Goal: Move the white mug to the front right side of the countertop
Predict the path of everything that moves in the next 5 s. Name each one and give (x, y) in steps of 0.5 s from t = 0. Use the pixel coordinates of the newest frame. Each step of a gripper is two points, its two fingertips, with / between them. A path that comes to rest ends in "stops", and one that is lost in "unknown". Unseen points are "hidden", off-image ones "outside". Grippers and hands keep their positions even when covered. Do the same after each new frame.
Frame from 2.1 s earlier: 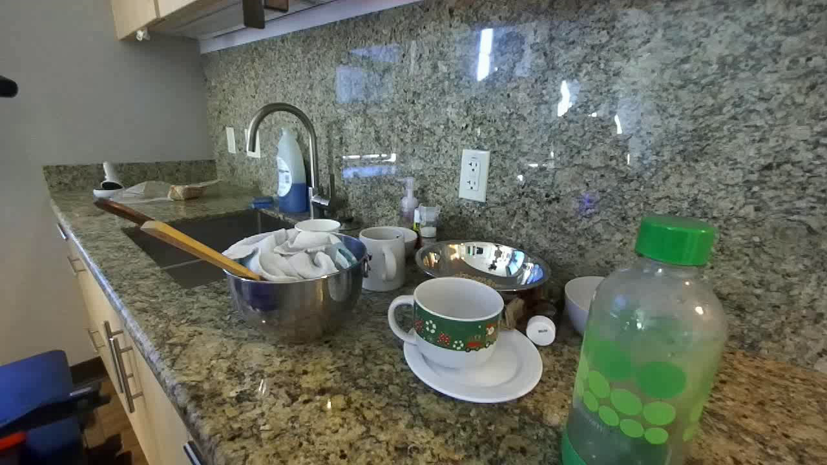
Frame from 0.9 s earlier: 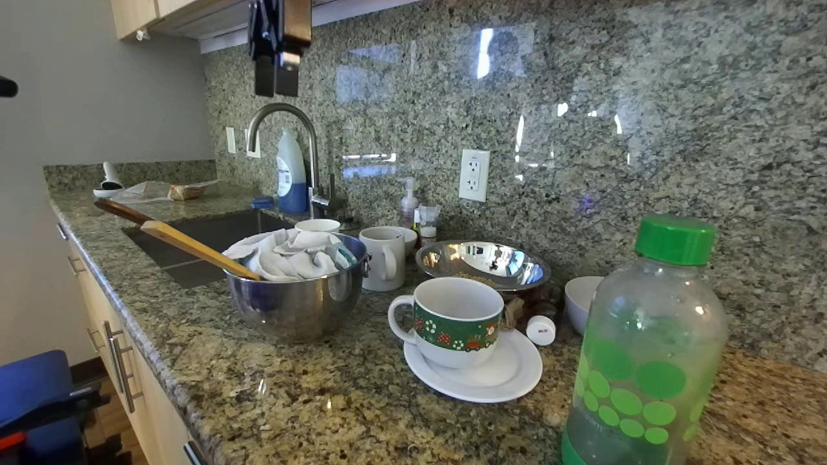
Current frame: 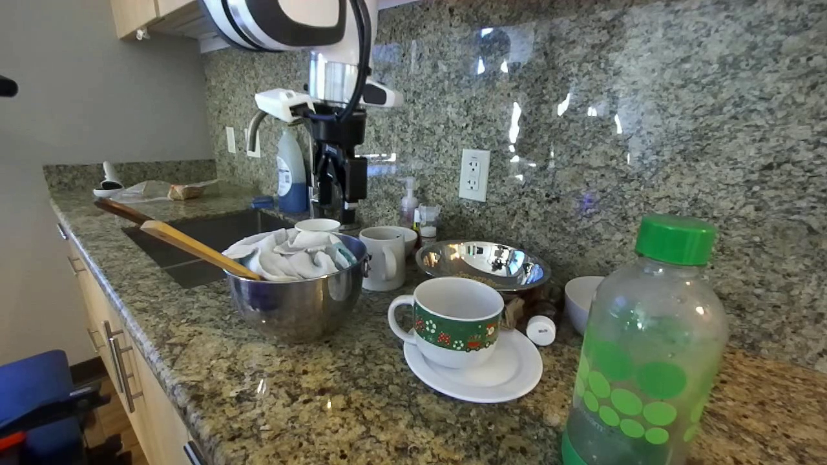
gripper: (348, 223)/(326, 205) (373, 227)/(351, 210) (381, 230)/(359, 214) (389, 238)/(367, 221) (396, 254)/(374, 237) (405, 251)/(383, 234) (409, 257)/(387, 240) (406, 261)/(390, 248) (400, 258)/(397, 255) (400, 257)/(398, 255) (402, 249)/(400, 247)

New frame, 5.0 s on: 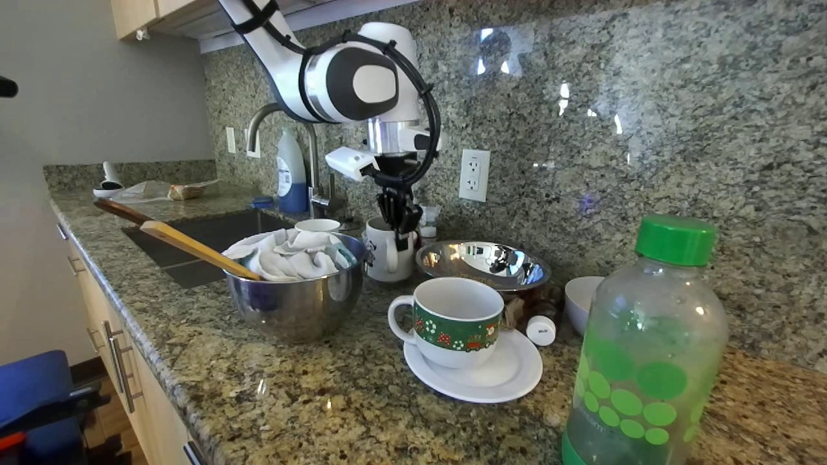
white mug with JOY print: (389, 249) (390, 223) (397, 210) (412, 208) (437, 209) (462, 226) (467, 246) (467, 266) (447, 305) (434, 355) (399, 386)
gripper: (402, 249)/(400, 247) (403, 220)/(401, 218) (408, 205)/(406, 204) (420, 199)/(418, 198) (447, 203)/(445, 202) (470, 220)/(468, 218) (487, 231)/(486, 229) (474, 257)/(474, 254) (441, 302)/(444, 298) (424, 357)/(428, 351) (384, 395)/(390, 388)

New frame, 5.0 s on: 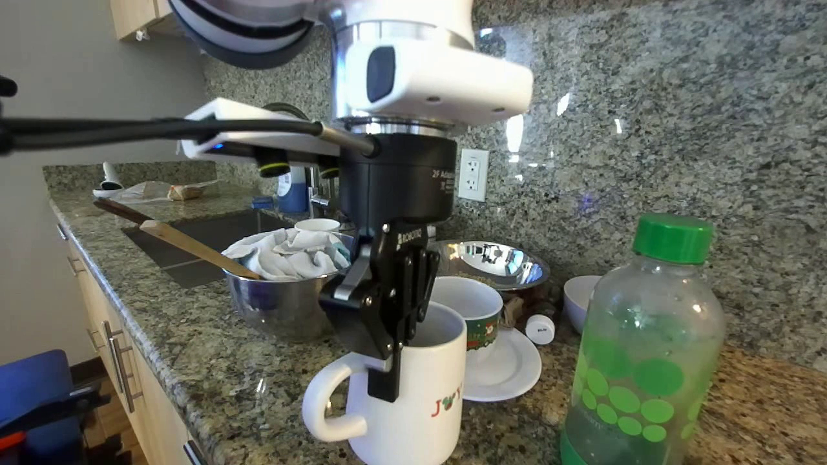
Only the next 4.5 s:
white mug with JOY print: (399, 386) (375, 389) (364, 392) (360, 388) (357, 388) (354, 390) stops
gripper: (384, 395)/(390, 388) (362, 398)/(367, 391) (350, 407)/(356, 400) (347, 404)/(351, 397) (336, 407)/(341, 400) (335, 408)/(340, 400) (324, 421)/(352, 377) (345, 376)/(381, 319) (381, 253)/(401, 226) (366, 200)/(362, 179)

